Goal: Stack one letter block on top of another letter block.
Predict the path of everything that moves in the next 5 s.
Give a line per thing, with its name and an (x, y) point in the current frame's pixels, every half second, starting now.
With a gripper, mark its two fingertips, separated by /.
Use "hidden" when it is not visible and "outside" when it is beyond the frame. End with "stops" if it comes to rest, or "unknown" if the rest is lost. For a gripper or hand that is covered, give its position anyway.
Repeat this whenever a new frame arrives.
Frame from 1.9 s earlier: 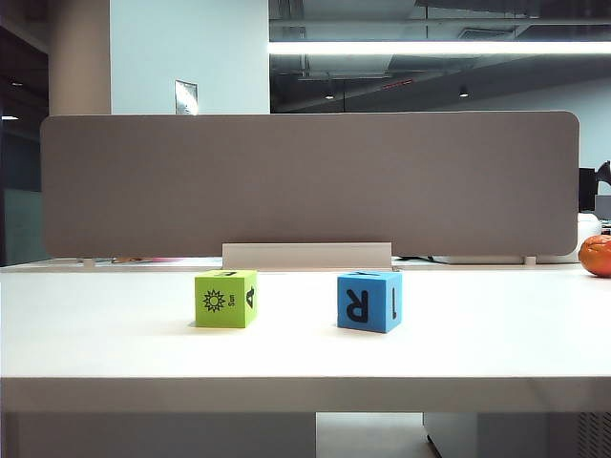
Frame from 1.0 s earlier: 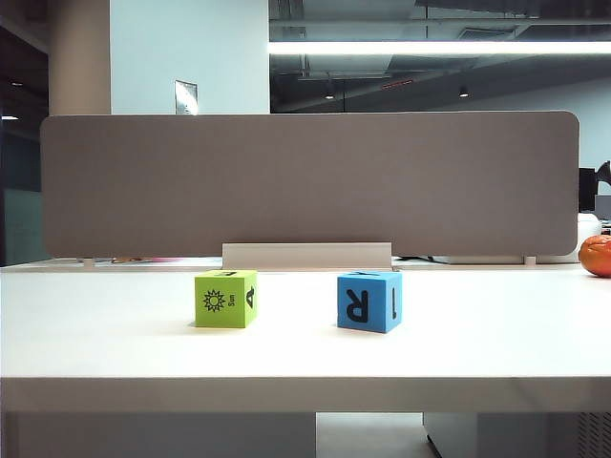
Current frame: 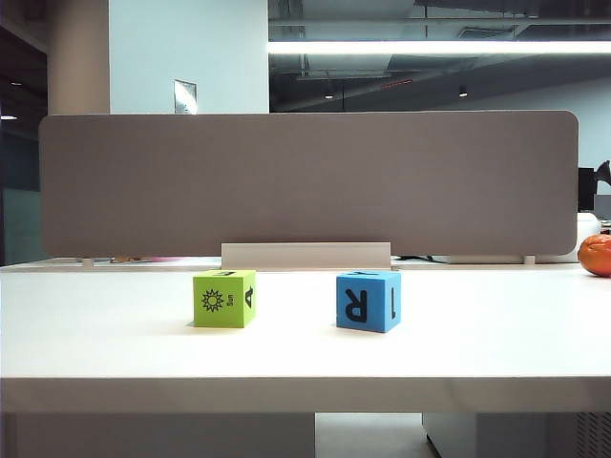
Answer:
green letter block: (225, 299) (225, 299) (225, 299) (225, 299) (225, 299) (225, 299) (225, 299) (229, 297) (258, 249) (317, 206) (352, 222)
robot's left gripper: outside outside outside (134, 108)/(135, 107) (208, 169)/(210, 169) (220, 226)/(252, 219) (205, 274)/(268, 264) (207, 300)/(260, 298) (243, 270)/(273, 265) (315, 184)/(345, 179) (341, 229)/(372, 225)

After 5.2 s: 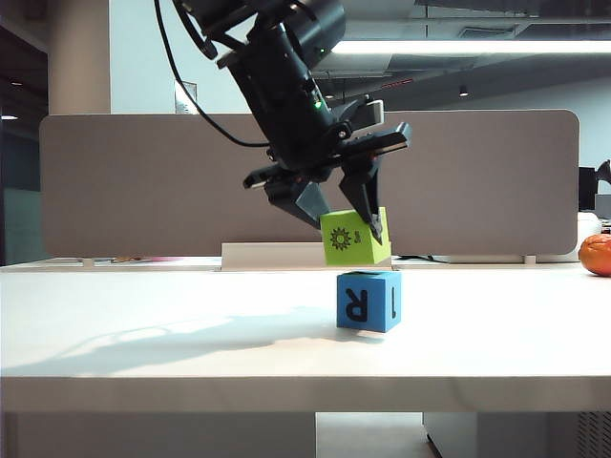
green letter block: (356, 237) (362, 245) (358, 248) (364, 248) (372, 249) (380, 249) stops
robot's left gripper: (345, 236)/(377, 232) (353, 247)/(386, 242) (341, 247)/(405, 237) (348, 246)/(419, 235) (355, 247)/(426, 234) (366, 244)/(415, 235) (345, 248)/(418, 239) (324, 205)/(394, 193) (246, 80)/(246, 80) (175, 5)/(176, 5) (94, 17)/(96, 17)

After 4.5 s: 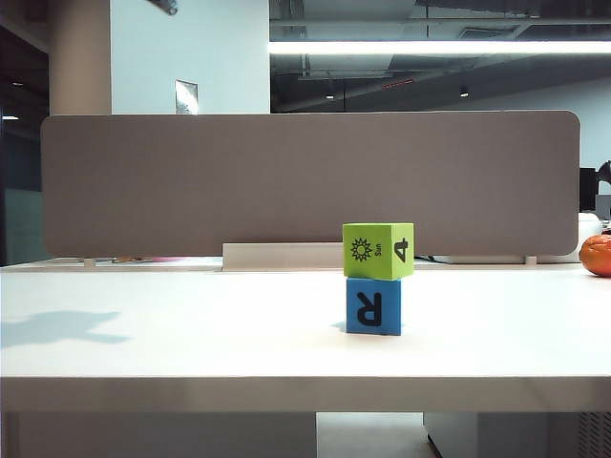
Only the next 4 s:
robot's left gripper: (170, 7)/(172, 7) (88, 15)/(90, 15) (44, 39)/(46, 38) (24, 57)/(26, 57) outside outside outside stops

